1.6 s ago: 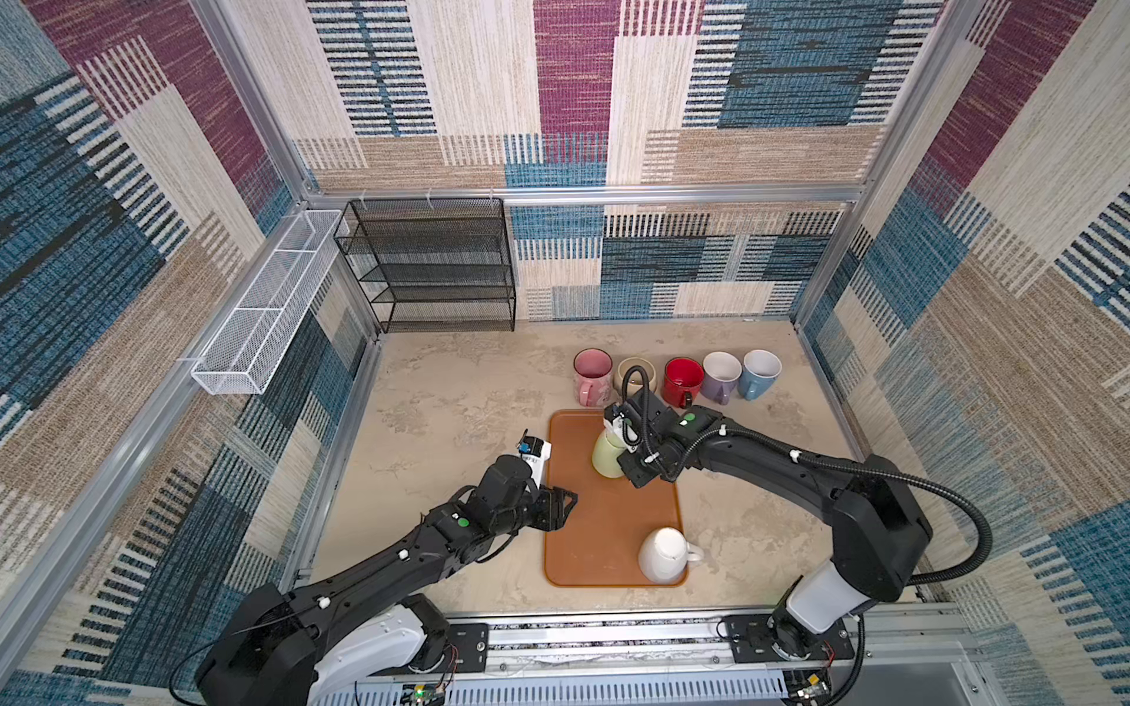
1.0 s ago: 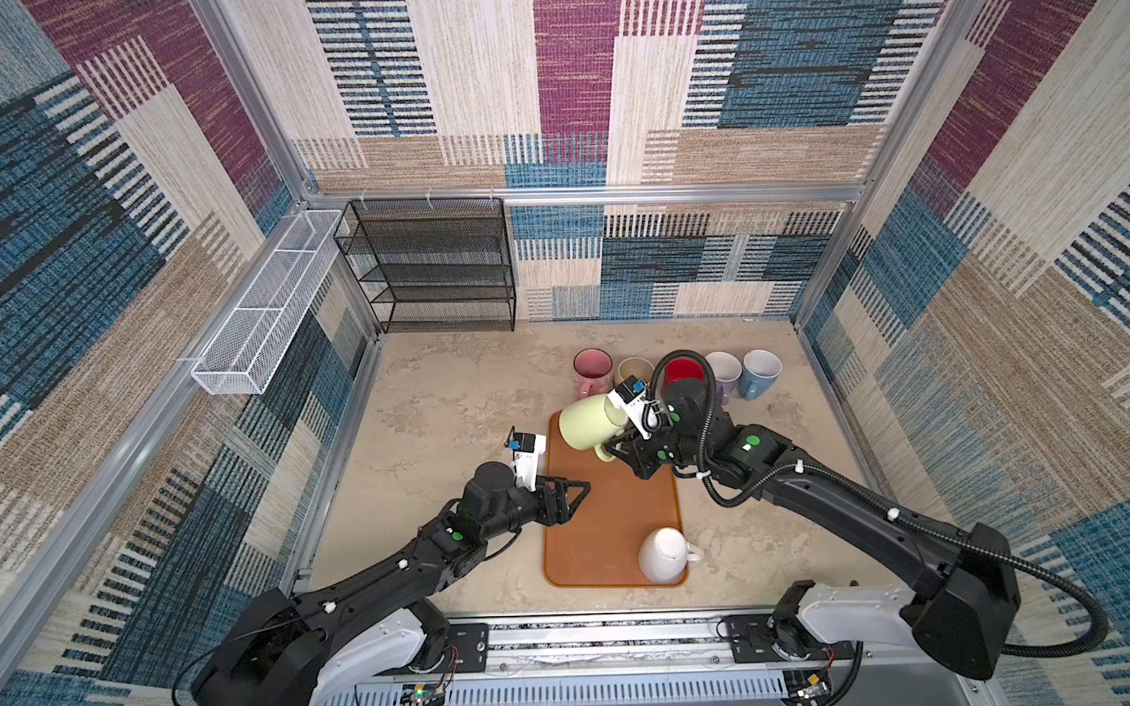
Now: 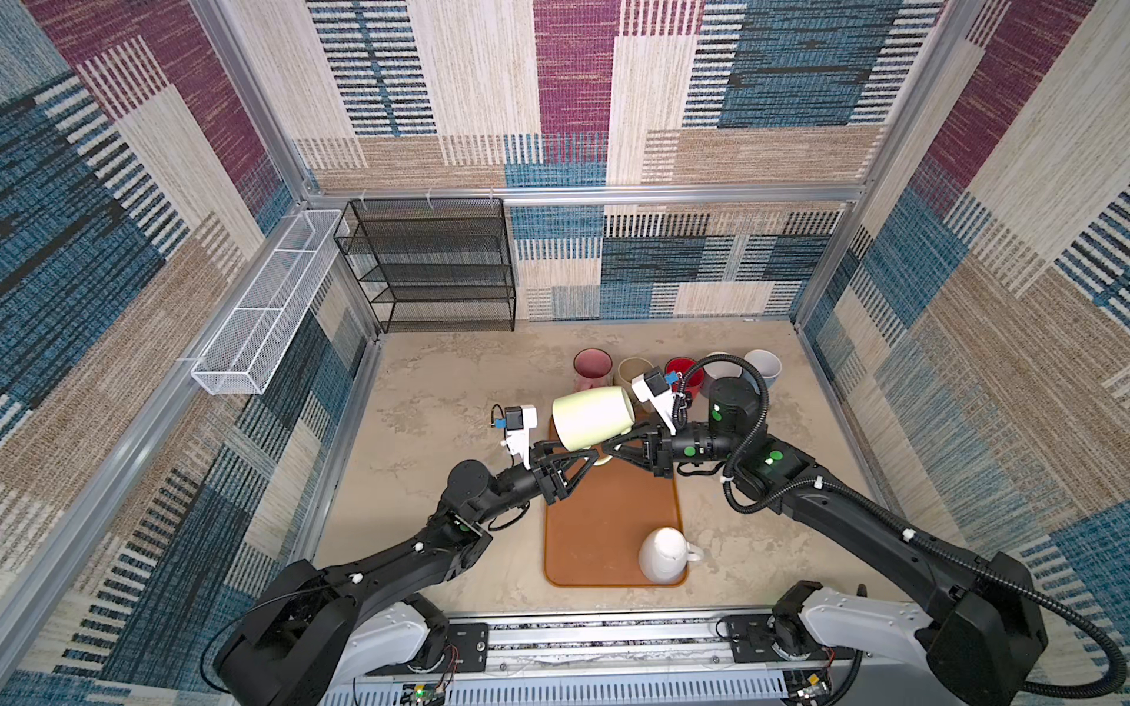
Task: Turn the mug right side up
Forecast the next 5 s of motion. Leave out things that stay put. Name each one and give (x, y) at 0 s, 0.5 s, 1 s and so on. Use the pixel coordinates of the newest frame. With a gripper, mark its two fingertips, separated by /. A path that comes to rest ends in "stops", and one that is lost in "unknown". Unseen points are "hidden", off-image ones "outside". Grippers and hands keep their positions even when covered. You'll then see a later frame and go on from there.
light green mug: (593, 417) (593, 416) (593, 415) (577, 417) (556, 408) (551, 393) (545, 378) (543, 369) (547, 370) (550, 375) (553, 379)
robot's left gripper: (587, 442)/(596, 452) (596, 442)/(599, 447) (594, 444)/(596, 446) (576, 447)/(579, 448) (554, 439)/(559, 439) (533, 423)/(539, 423) (528, 403)/(534, 404) (535, 395)/(541, 396) (540, 395)/(546, 396) stops
robot's right gripper: (603, 447)/(603, 443) (599, 447)/(599, 443) (598, 446)/(598, 442) (606, 459)/(611, 443) (615, 458)/(629, 444) (625, 455)/(644, 442) stops

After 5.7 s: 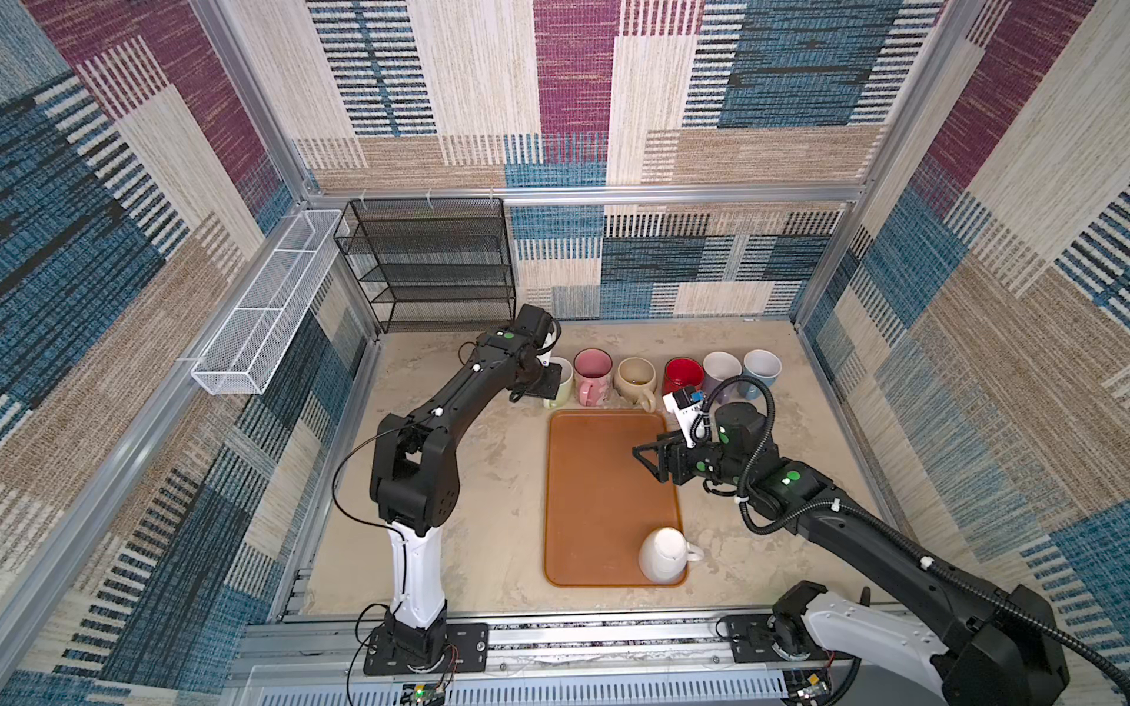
white mug: (666, 554) (666, 554) (666, 554) (666, 554) (666, 554) (665, 554) (664, 554) (655, 550) (638, 540) (620, 526) (613, 515)
robot's left gripper: (538, 389)/(558, 392) (523, 397)/(561, 406) (507, 431)/(548, 444) (502, 448)/(542, 462) stops
robot's right gripper: (634, 451)/(657, 440) (640, 474)/(670, 464) (649, 499)/(682, 492) (654, 530)/(689, 521) (661, 553)/(697, 540) (663, 569)/(698, 553) (658, 568)/(693, 552) (647, 561)/(680, 546) (630, 553)/(661, 538) (611, 530)/(641, 518) (610, 519)/(633, 510)

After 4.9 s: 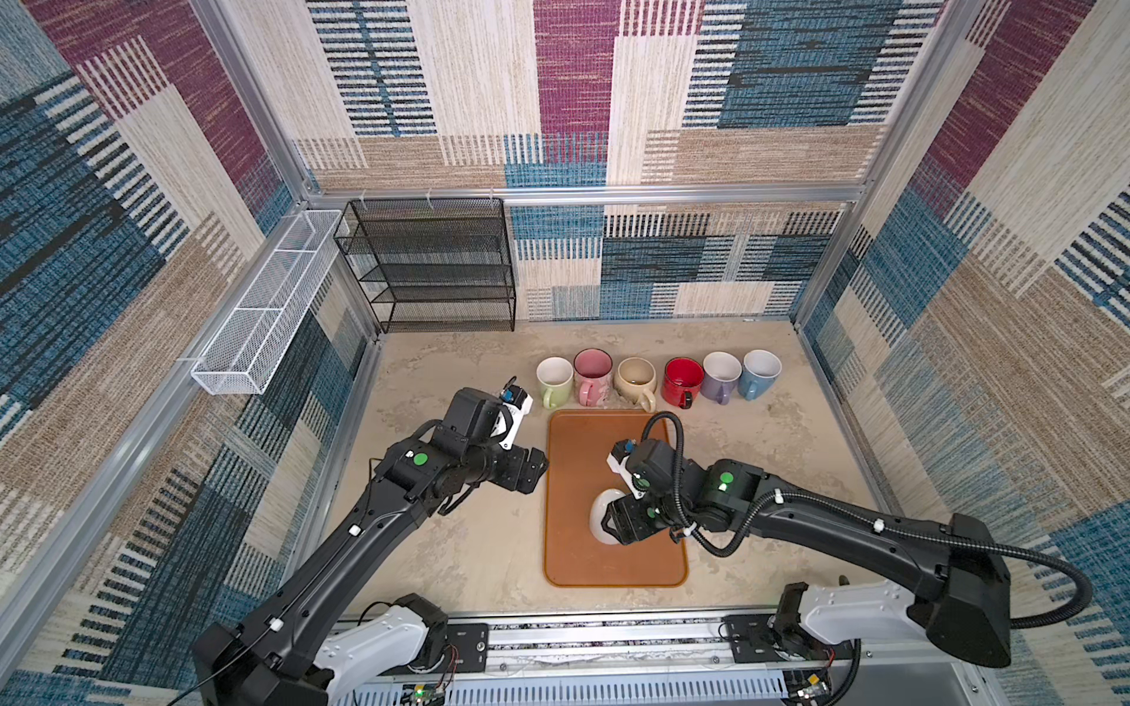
robot's left gripper: (508, 450)/(547, 465) (522, 487)/(555, 507) (549, 520)/(581, 539) (568, 522)/(600, 542) (573, 517)/(606, 535) (570, 507)/(603, 523) (570, 502)/(604, 518) (569, 502)/(602, 517) (568, 499)/(601, 512) (568, 490)/(601, 503) (562, 486)/(597, 500)
robot's right gripper: (604, 526)/(633, 513) (635, 486)/(644, 484) (625, 477)/(630, 475) (628, 487)/(629, 487) (638, 499)/(639, 499) (639, 508)/(640, 508) (640, 482)/(642, 482) (641, 478)/(642, 478) (641, 501)/(642, 500) (636, 497)/(639, 496) (635, 485)/(652, 477)

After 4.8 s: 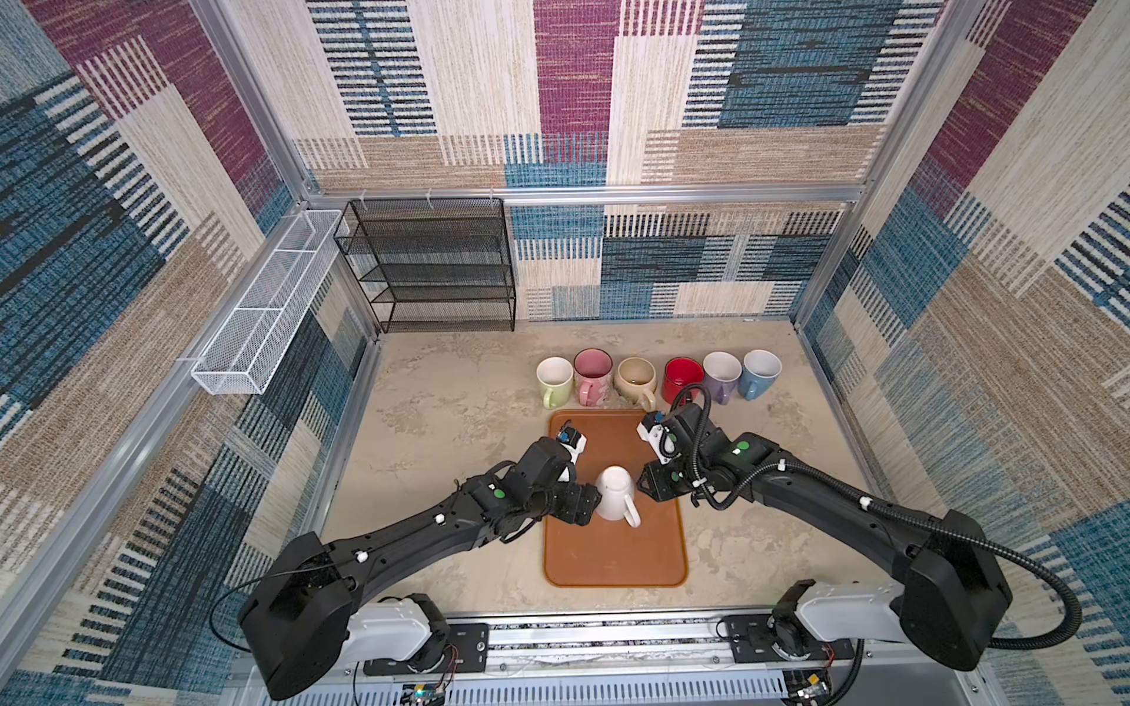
white mug: (614, 494) (614, 494) (614, 494) (614, 492) (614, 489) (613, 486) (613, 483) (616, 481) (619, 479) (615, 468) (610, 447)
robot's left gripper: (566, 485)/(600, 499) (556, 488)/(590, 502) (549, 494)/(584, 508) (545, 498)/(580, 512) (543, 500)/(578, 513) (543, 502)/(578, 515) (544, 502)/(578, 515) (543, 503)/(578, 516) (542, 503)/(577, 516) (542, 505)/(577, 518) (552, 499)/(584, 510)
robot's right gripper: (638, 487)/(649, 483) (629, 493)/(647, 483) (625, 510)/(640, 501) (626, 507)/(634, 502) (626, 503)/(632, 500) (623, 502)/(629, 499) (621, 501)/(634, 494) (628, 497)/(637, 492) (631, 494)/(635, 493) (629, 488)/(634, 485) (623, 471)/(628, 468)

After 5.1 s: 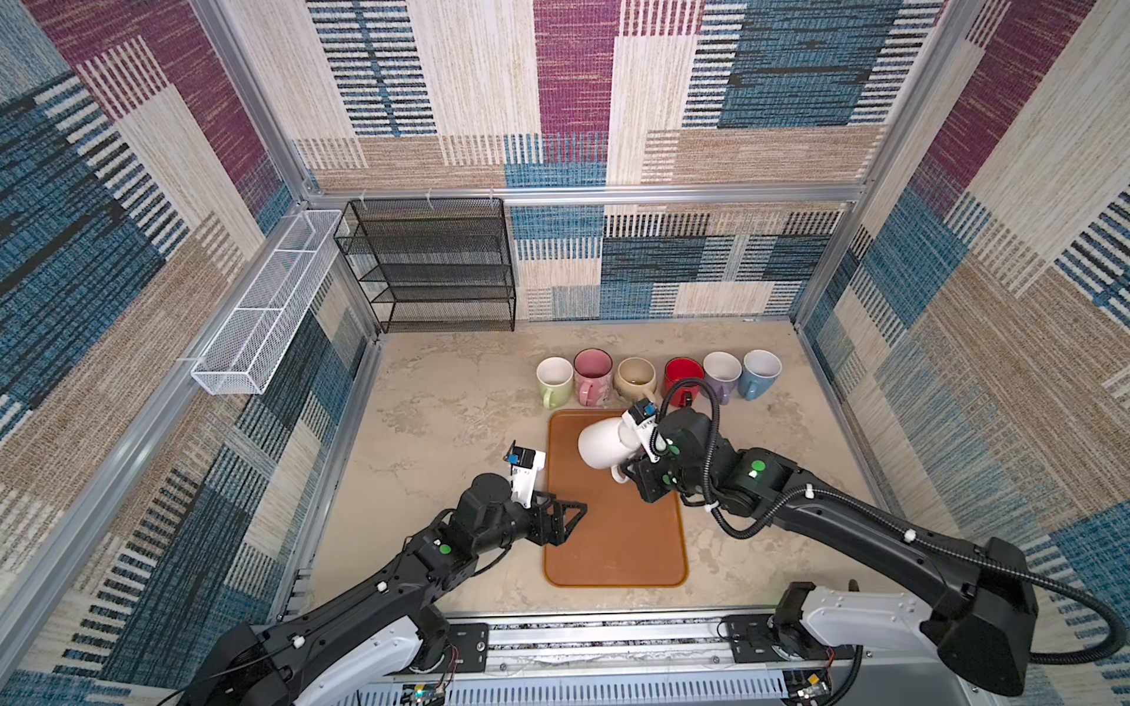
white mug: (609, 443) (614, 434) (612, 436) (609, 438) (609, 437) (609, 436) (596, 430) (561, 430) (520, 426) (495, 414) (495, 399)
robot's left gripper: (556, 498)/(585, 508) (572, 484)/(593, 496) (590, 478)/(600, 490) (603, 468)/(606, 477) (607, 468)/(609, 473) (609, 469)/(609, 471) (595, 463)/(597, 465) (554, 462)/(559, 463) (513, 463)/(519, 464) (487, 447)/(494, 448) (489, 424)/(496, 424)
robot's right gripper: (623, 467)/(628, 464) (625, 459)/(628, 456) (622, 457)/(625, 455) (619, 467)/(620, 464) (615, 468)/(616, 465) (615, 467)/(616, 464) (617, 478)/(623, 461) (628, 468)/(644, 447) (646, 455)/(672, 438) (653, 462)/(679, 445) (649, 467)/(675, 449)

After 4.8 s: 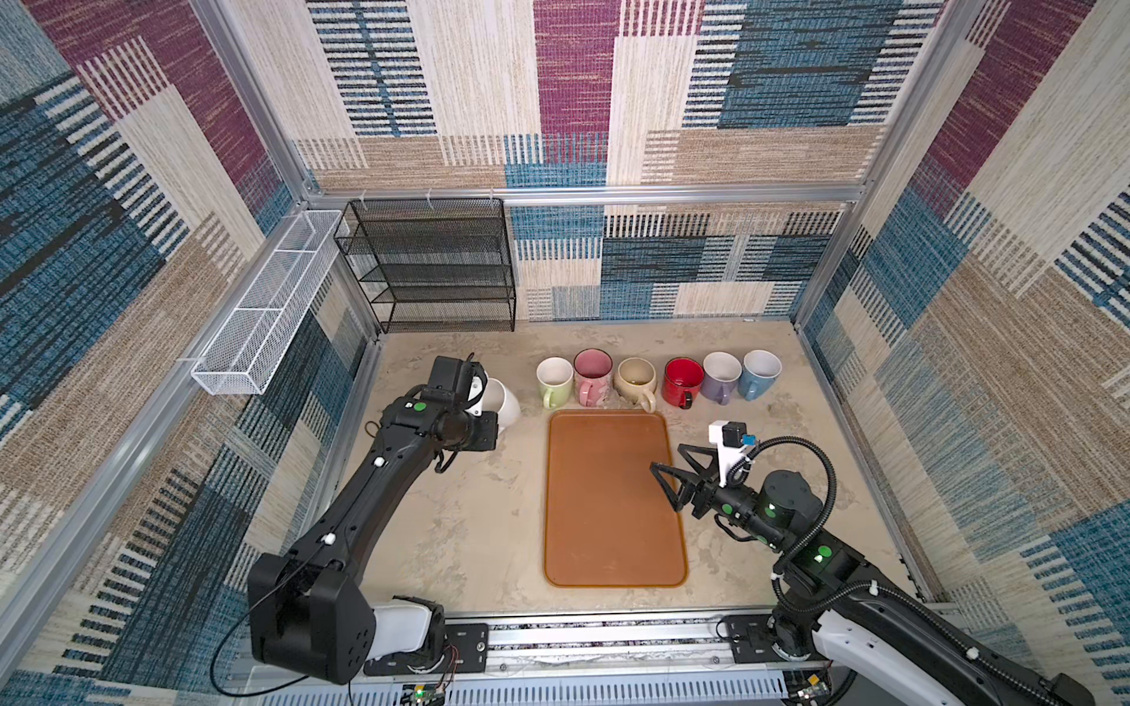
white mug: (493, 402) (499, 393) (507, 388) (514, 387) stops
robot's left gripper: (486, 434)/(493, 434) (493, 414)/(499, 415) (498, 412)/(504, 412) (506, 408)/(511, 409) (508, 410)/(514, 410) (508, 412)/(517, 413) (504, 410)/(521, 412) (495, 399)/(520, 402) (460, 418)/(507, 421) (435, 426)/(481, 427) (427, 432)/(470, 429)
robot's right gripper: (651, 466)/(678, 448) (646, 472)/(674, 450) (646, 473)/(675, 450) (646, 473)/(675, 450) (647, 473)/(675, 450) (648, 474)/(677, 450) (651, 476)/(679, 451) (652, 473)/(682, 448) (695, 435)/(741, 431) (710, 417)/(760, 421) (737, 411)/(785, 421)

